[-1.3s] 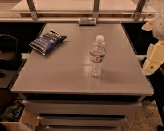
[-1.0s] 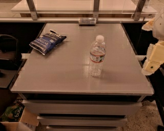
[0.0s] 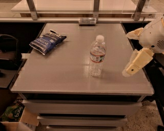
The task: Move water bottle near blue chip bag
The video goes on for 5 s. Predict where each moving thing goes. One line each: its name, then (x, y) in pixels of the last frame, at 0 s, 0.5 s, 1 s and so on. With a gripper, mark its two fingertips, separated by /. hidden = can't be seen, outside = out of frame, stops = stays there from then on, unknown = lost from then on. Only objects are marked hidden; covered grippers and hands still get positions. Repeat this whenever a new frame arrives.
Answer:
clear water bottle: (97, 57) (97, 57) (97, 57) (97, 57) (96, 57) (95, 57) (97, 52) (96, 46) (88, 41) (80, 36) (72, 35)
robot gripper: (124, 74)/(127, 35) (112, 75)/(115, 39) (103, 75)/(107, 40) (95, 72)/(101, 42) (89, 65)/(97, 46) (88, 62)/(96, 47) (90, 57)/(98, 42) (90, 51)/(98, 35) (82, 45)/(89, 30) (74, 41)/(80, 26) (67, 39)/(73, 25)

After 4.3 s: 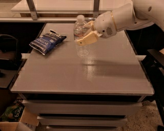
clear water bottle: (82, 37) (75, 35) (68, 34) (63, 34) (59, 34) (56, 34) stops
robot gripper: (76, 41)/(83, 26) (69, 39)/(75, 25) (62, 37)/(68, 24) (58, 37)/(64, 24) (53, 36)/(59, 25) (49, 36)/(56, 25) (48, 37)/(55, 26) (48, 37)/(55, 26) (49, 40)/(55, 25) (50, 43)/(56, 24) (53, 43)/(59, 24)

